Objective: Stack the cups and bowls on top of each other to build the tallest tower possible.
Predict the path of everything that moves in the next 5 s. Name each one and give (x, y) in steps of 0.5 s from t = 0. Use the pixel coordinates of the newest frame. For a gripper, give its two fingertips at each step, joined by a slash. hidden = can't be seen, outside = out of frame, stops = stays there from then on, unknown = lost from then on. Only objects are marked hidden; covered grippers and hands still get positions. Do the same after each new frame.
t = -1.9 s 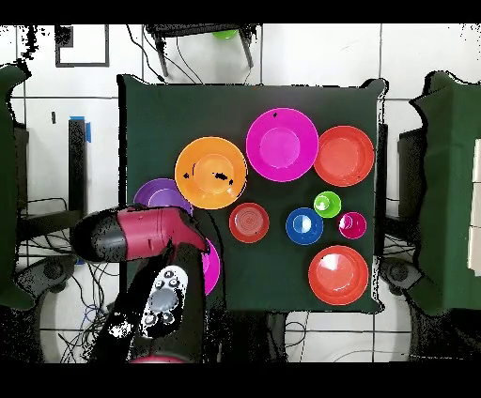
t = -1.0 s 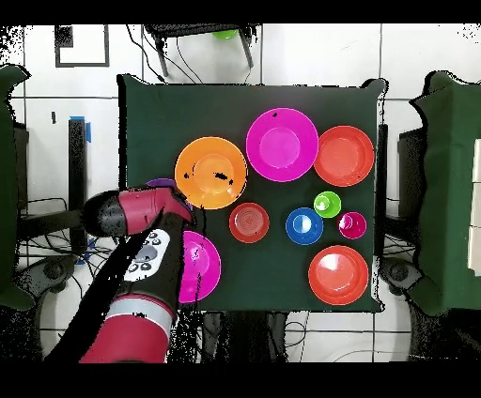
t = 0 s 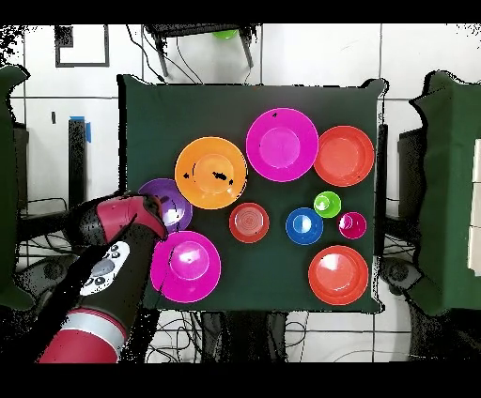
purple bowl: (163, 209) (163, 209) (163, 209) (163, 209) (163, 209) (163, 209) (161, 208) (155, 206) (152, 203) (154, 204) (156, 203)
gripper: (151, 194)/(163, 197) (152, 200)/(164, 204) (151, 201)/(163, 205) (154, 197)/(165, 201) (148, 185)/(161, 191) (143, 182)/(156, 187) (143, 186)/(156, 191) (139, 184)/(151, 189) (140, 184)/(152, 189) (138, 183)/(151, 188) (135, 179)/(148, 185)

